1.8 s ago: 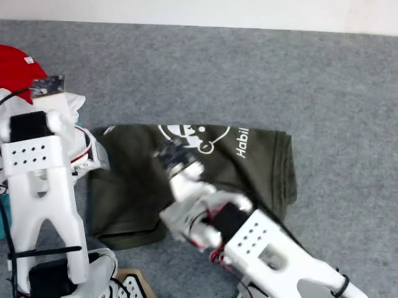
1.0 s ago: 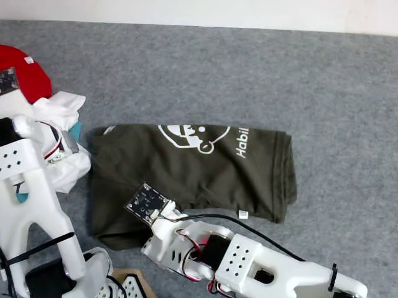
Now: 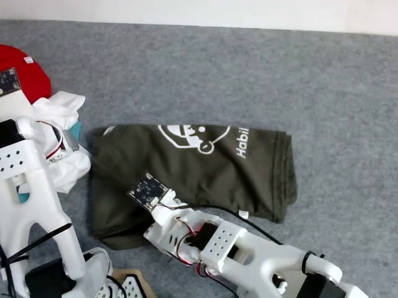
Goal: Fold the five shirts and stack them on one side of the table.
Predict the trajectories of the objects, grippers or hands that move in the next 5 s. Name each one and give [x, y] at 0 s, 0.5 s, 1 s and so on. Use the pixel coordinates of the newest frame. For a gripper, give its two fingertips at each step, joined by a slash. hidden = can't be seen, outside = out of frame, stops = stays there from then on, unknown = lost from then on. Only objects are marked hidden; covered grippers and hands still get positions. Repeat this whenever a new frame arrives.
left gripper: [73, 153]/[76, 151] [75, 153]/[78, 150] [79, 152]/[82, 149] [83, 151]/[86, 148] [86, 148]/[89, 146] [91, 143]/[95, 141] [70, 150]/[73, 148] [32, 162]/[35, 158] [28, 163]/[30, 159] [16, 161]/[19, 157] [17, 159]/[19, 155]
right gripper: [149, 225]/[152, 220] [156, 228]/[160, 223] [159, 231]/[163, 226] [157, 237]/[161, 232] [159, 239]/[165, 230] [169, 227]/[181, 209] [153, 247]/[174, 212] [146, 262]/[162, 223] [142, 261]/[154, 223] [138, 250]/[146, 226] [139, 227]/[145, 210]

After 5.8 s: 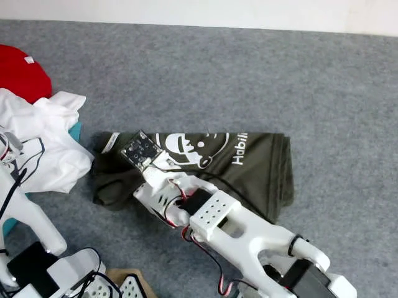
left gripper: [17, 157]/[20, 153] [17, 157]/[20, 153] [17, 157]/[20, 153] [19, 156]/[22, 153] [26, 156]/[28, 152] [30, 156]/[32, 152] [33, 157]/[35, 153] [38, 157]/[40, 153] [43, 156]/[46, 152] [68, 155]/[71, 152] [92, 165]/[96, 163]
right gripper: [139, 189]/[143, 184] [138, 179]/[152, 155] [144, 189]/[164, 156] [142, 205]/[162, 168] [143, 192]/[163, 156] [153, 168]/[176, 140] [155, 166]/[179, 142] [149, 183]/[169, 154] [163, 170]/[184, 146] [176, 171]/[197, 152] [207, 173]/[228, 163]

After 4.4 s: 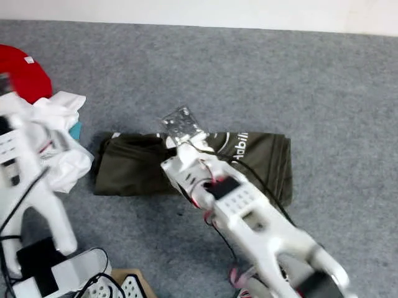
olive green T-shirt: [198, 169] [198, 169] [198, 169] [198, 169] [198, 169] [198, 169] [215, 168] [237, 167] [250, 165] [215, 165] [201, 168]
left gripper: [63, 153]/[66, 150] [87, 163]/[91, 161] [112, 173]/[116, 172] [137, 183]/[141, 183] [137, 183]/[141, 183] [137, 183]/[141, 183] [137, 179]/[141, 179] [133, 172]/[137, 172] [115, 159]/[119, 158] [109, 158]/[113, 157] [108, 157]/[112, 156]
right gripper: [170, 171]/[191, 150] [201, 173]/[222, 161] [231, 175]/[253, 171] [262, 177]/[284, 181] [263, 178]/[277, 181] [265, 179]/[271, 180] [287, 174]/[291, 176] [314, 166]/[318, 170] [317, 157]/[320, 160] [222, 147]/[226, 147] [168, 161]/[172, 159]

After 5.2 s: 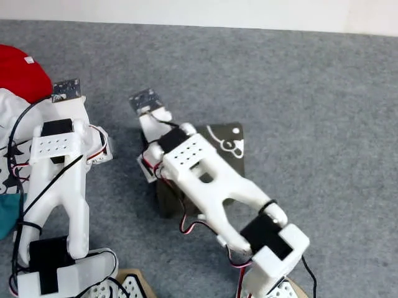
olive green T-shirt: [198, 169] [198, 170] [198, 170] [198, 171] [197, 172] [194, 174] [194, 174] [194, 174] [196, 174] [202, 171] [252, 165]
right gripper: [151, 169]/[154, 166] [160, 169]/[167, 160] [168, 187]/[172, 182] [162, 191]/[166, 187] [156, 203]/[160, 199] [162, 204]/[168, 198] [197, 174]/[209, 166] [216, 156]/[234, 148] [215, 165]/[226, 161] [225, 161]/[229, 160] [283, 156]/[287, 157]

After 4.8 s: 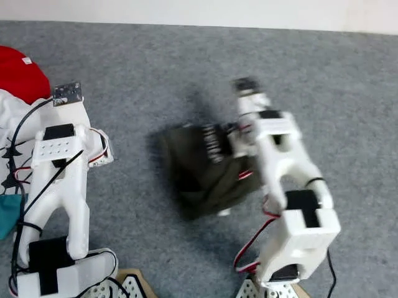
olive green T-shirt: [211, 167] [315, 161] [375, 206] [387, 222] [388, 225] stops
white printed T-shirt: [36, 144] [36, 144] [36, 144] [36, 144] [36, 144] [36, 144] [36, 144] [36, 144] [36, 144] [48, 141] [61, 138]
left gripper: [108, 159]/[112, 158] [110, 159]/[114, 158] [112, 159]/[115, 158] [112, 159]/[116, 158] [113, 160]/[117, 159] [114, 160]/[118, 159] [114, 160]/[118, 159] [92, 152]/[99, 148] [45, 150]/[67, 137] [81, 139]/[95, 132] [116, 129]/[123, 126]
right gripper: [239, 153]/[244, 152] [349, 162]/[352, 165] outside outside [382, 197]/[391, 209] [384, 206]/[392, 217] [371, 188]/[379, 200] [342, 148]/[349, 155] [252, 155]/[262, 155] [253, 160]/[262, 159] [254, 164]/[262, 163]

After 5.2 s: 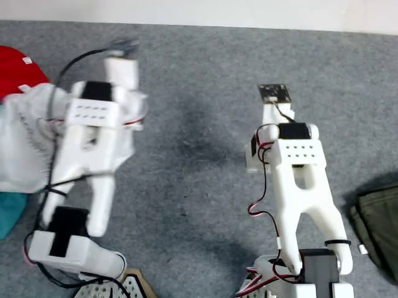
white printed T-shirt: [66, 137] [172, 130] [172, 139] [172, 140] [166, 136] [162, 124] [165, 124] [169, 127] stops
left gripper: [131, 124]/[134, 124] [201, 127]/[205, 129] [157, 130]/[182, 137] [133, 159]/[167, 163] [132, 120]/[140, 121] [114, 75]/[118, 75] [109, 84]/[120, 83] [108, 107]/[127, 106] [115, 136]/[132, 136] [118, 154]/[136, 154] [115, 154]/[137, 152]
right gripper: [254, 166]/[262, 165] [258, 169]/[266, 169] [258, 169]/[266, 169] [251, 171]/[259, 171] [250, 171]/[256, 171] stops

